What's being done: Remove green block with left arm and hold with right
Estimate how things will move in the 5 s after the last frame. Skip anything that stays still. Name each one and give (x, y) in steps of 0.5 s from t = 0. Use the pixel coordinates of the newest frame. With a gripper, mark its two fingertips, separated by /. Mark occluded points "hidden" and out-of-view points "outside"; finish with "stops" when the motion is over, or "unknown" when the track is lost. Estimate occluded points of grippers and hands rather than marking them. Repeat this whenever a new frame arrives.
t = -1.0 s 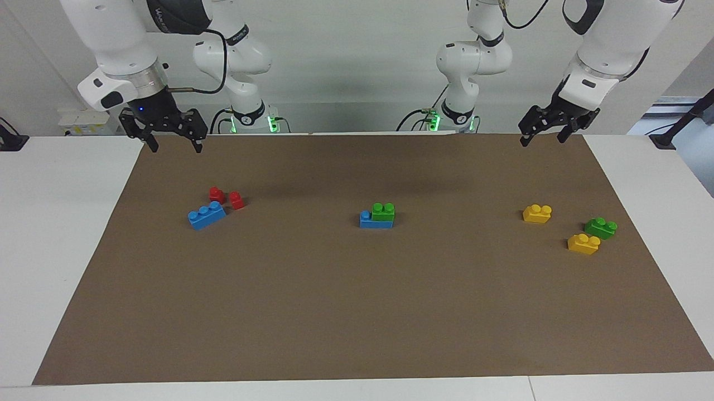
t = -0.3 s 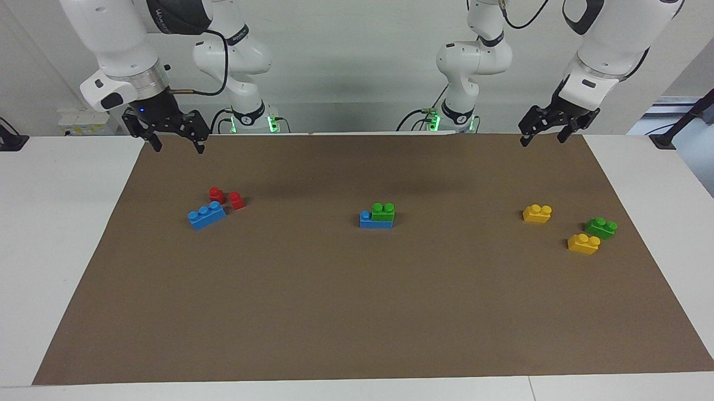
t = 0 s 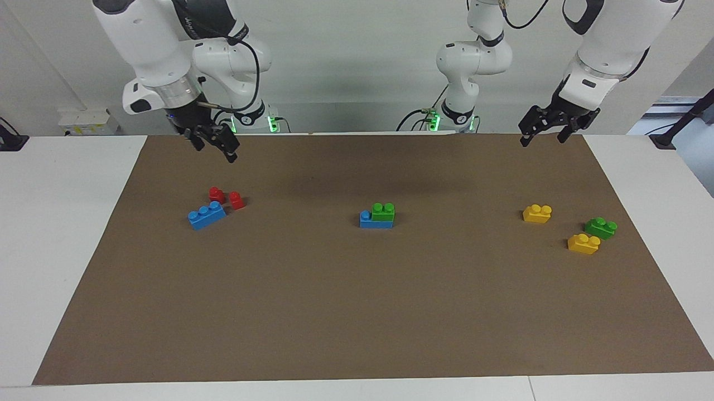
green block: (383, 212) (383, 212) (383, 212) (383, 212) (383, 212) (383, 212) (382, 213) (382, 213) (382, 213) (383, 211) (407, 198)
robot's left gripper: (526, 144)/(561, 140) (518, 160)/(545, 149) (477, 179)/(492, 159) (424, 203)/(427, 179) (410, 221)/(406, 196) (402, 222)/(394, 197) (395, 220)/(387, 196) (393, 224)/(384, 201) (393, 224)/(388, 212) (393, 222)/(389, 213) (415, 206)/(411, 197)
robot's right gripper: (212, 149)/(240, 161) (292, 169)/(303, 192) (321, 187)/(326, 213) (352, 199)/(356, 224) (363, 204)/(368, 227) (363, 209)/(366, 230) (365, 217)/(366, 225) (365, 218)/(366, 226) (365, 218)/(366, 226) (365, 219)/(366, 227) (360, 223)/(360, 232)

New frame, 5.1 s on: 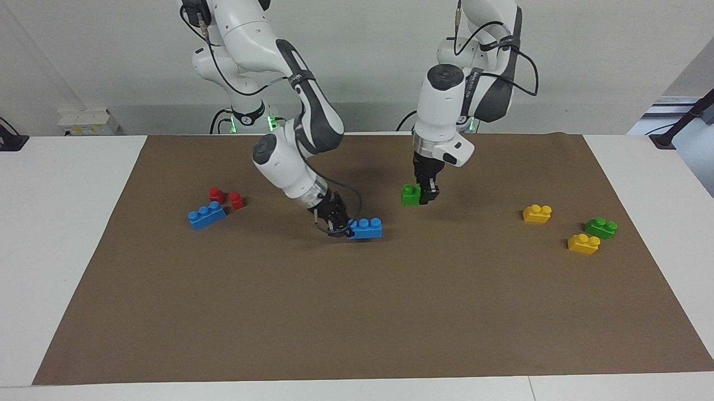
green block: (413, 195) (476, 203) (516, 211) (518, 242) (519, 247) stops
long blue block: (365, 228) (259, 235) (237, 232) stops
robot's left gripper: (426, 205)/(423, 196) (486, 214)/(485, 204) (529, 232)/(527, 222) (528, 254)/(527, 244) (529, 261)/(528, 246) (545, 263)/(547, 239) (557, 222)/(574, 203) (553, 153)/(585, 146) (540, 136)/(575, 133) stops
robot's right gripper: (350, 226)/(350, 235) (248, 234)/(248, 244) (226, 231)/(225, 240) (229, 223)/(228, 243) (217, 216)/(222, 239) (183, 173)/(209, 184) (153, 162)/(190, 164) stops

